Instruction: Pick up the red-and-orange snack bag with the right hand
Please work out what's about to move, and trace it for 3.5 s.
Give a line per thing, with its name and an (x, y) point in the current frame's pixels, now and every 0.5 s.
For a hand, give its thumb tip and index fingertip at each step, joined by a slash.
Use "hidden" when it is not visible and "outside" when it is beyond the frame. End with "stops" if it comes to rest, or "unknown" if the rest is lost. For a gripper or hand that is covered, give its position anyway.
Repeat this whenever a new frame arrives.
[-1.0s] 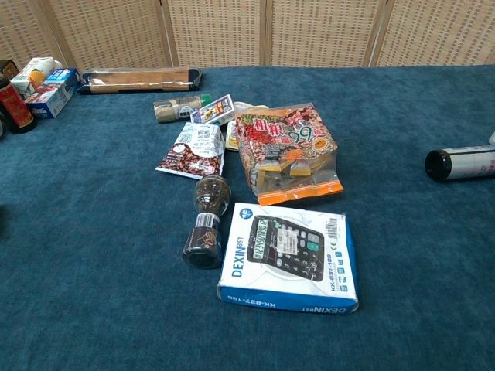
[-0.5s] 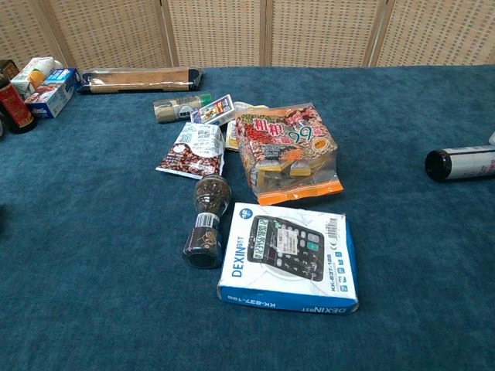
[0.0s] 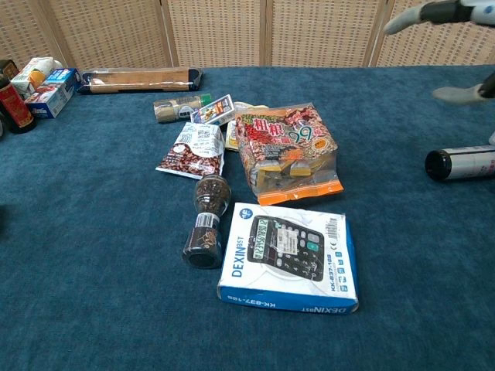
red-and-orange snack bag: (287, 151) (287, 151) (287, 151) (288, 148) (305, 138) (320, 125) (337, 97) (341, 36)
flat yellow packet: (250, 127) (250, 127) (250, 127) (251, 124) (259, 116) stops
silver five-fingered robot hand: (434, 94)/(385, 32) (350, 151)/(299, 83) (313, 168)/(261, 108) (290, 165)/(245, 113) (304, 150)/(266, 108) (317, 132)/(283, 92) (333, 96)/(303, 56) outside

